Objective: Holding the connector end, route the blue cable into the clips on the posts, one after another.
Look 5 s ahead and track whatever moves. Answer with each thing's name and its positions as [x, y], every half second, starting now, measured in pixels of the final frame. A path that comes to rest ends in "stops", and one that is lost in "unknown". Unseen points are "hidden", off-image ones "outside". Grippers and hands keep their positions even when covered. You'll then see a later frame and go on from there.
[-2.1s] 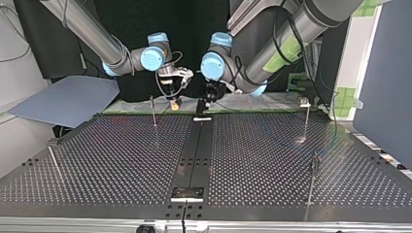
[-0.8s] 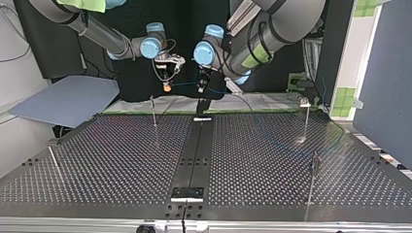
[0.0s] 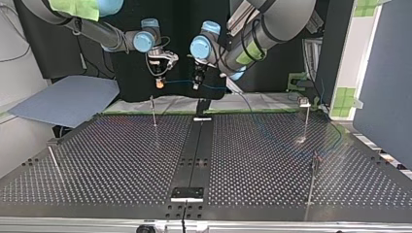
blue cable: [256, 122] [254, 120] [251, 119] [249, 119] [250, 122] [247, 124] [247, 124] [247, 125] stops
robot's left gripper: [195, 86] [194, 83] [193, 76] [184, 76] [180, 87] [178, 87] [172, 90] [172, 91] [171, 93] [170, 95] [168, 96]
robot's right gripper: [162, 82] [158, 81] [152, 81] [144, 82] [138, 85] [127, 86] [126, 86] [127, 87] [124, 87] [121, 90] [120, 96]

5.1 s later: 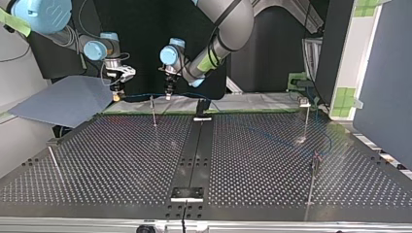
robot's left gripper: [167, 97] [168, 98] [164, 96] [161, 93] [160, 94] [161, 95] [162, 98] [161, 104] [161, 103] [163, 107] [165, 111]
robot's right gripper: [119, 96] [117, 99] [118, 100] [118, 99] [117, 100] [113, 103] [117, 103] [118, 104] [118, 104] [117, 106] [116, 108]

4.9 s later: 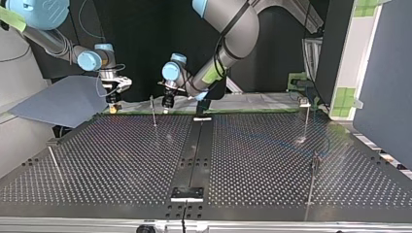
robot's left gripper: [165, 110] [168, 113] [170, 118] [172, 122] [172, 120] [172, 115] [168, 110] [161, 108] [161, 107] [164, 99] [163, 94]

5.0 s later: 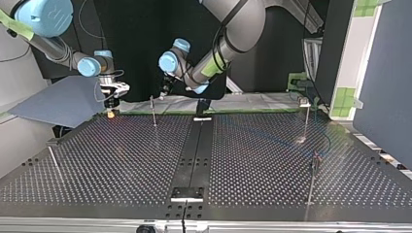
robot's left gripper: [163, 94] [159, 93] [159, 93] [159, 93] [159, 93] [157, 96] [157, 101] [162, 100] [166, 96] [171, 91] [177, 85]

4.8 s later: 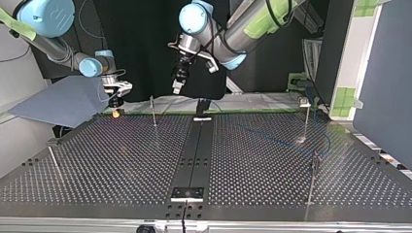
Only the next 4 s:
robot's left gripper: [175, 88] [182, 80] [191, 71] [206, 70] [221, 65] [226, 55] stops
robot's right gripper: [119, 112] [119, 112] [119, 112] [110, 116] [101, 123] [98, 129] stops

